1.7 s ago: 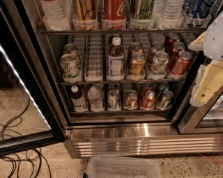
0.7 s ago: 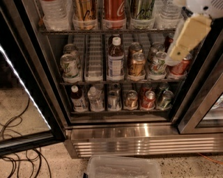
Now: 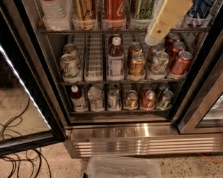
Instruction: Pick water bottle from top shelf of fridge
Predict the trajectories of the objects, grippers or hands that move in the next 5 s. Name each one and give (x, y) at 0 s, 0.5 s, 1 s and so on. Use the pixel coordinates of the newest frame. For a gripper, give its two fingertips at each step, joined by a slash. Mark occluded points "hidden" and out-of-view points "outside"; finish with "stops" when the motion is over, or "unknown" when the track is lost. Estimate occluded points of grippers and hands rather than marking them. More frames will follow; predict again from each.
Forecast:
robot gripper: (151, 42)/(158, 0) (102, 36)/(111, 0) (74, 32)/(82, 0) (55, 30)/(62, 0) (36, 28)/(42, 0) (28, 44)/(34, 8) (21, 60)/(26, 16) (17, 66)/(17, 20) (23, 52)/(7, 19) (38, 20)/(7, 15) (51, 8)/(21, 23)

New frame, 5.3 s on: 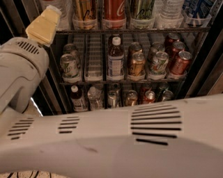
robot gripper: (55, 8)/(30, 30) (63, 9)/(37, 30) (66, 10)/(41, 28) (67, 12)/(41, 26) (65, 16)/(38, 24) (64, 18)/(36, 26) (61, 25)/(30, 24) (58, 30)/(26, 28) (59, 30)/(26, 28) (69, 25)/(35, 28) (79, 19)/(43, 29)

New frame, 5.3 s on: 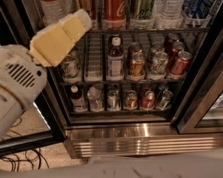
robot gripper: (86, 16)/(49, 30) (81, 15)/(45, 30) (78, 14)/(44, 27) (79, 12)/(44, 20) (76, 2)/(42, 10) (72, 1)/(38, 8) (70, 0)/(31, 2) (73, 0)/(34, 0) (74, 0)/(35, 0) (73, 0)/(34, 0) (67, 0)/(33, 0)

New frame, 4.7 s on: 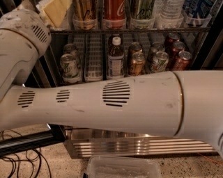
robot gripper: (71, 0)/(33, 0) (67, 0)/(34, 0) (65, 0)/(35, 0) (65, 0)/(37, 1) (67, 0)/(39, 2) (68, 1)/(39, 2) (67, 1)/(39, 2) (68, 0)/(39, 1) stops

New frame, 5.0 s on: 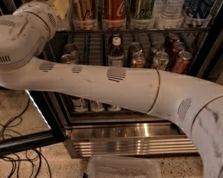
clear plastic water bottle: (53, 4) (53, 4) (53, 4) (54, 4) (51, 0) (43, 0) (37, 0) (48, 1) (59, 8) (71, 18) (83, 27)
robot gripper: (67, 0)/(39, 0) (68, 0)/(40, 0) (67, 0)/(40, 0) (64, 0)/(43, 0) (60, 0)/(39, 0) (51, 0)/(30, 0) (45, 0)/(23, 0) (55, 0)/(33, 0) (67, 6)/(45, 8) (79, 14)/(58, 20) (91, 23)/(71, 32)

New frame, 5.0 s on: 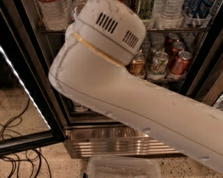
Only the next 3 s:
clear plastic water bottle: (83, 27) (80, 25) (76, 33) (72, 42) (75, 48) (79, 54) (83, 58)
robot gripper: (91, 23)/(71, 32) (89, 21)/(69, 31) (85, 29)/(64, 39) (80, 37)/(59, 48) (81, 43)/(60, 53) (83, 49)/(64, 59) (85, 53)/(69, 63)

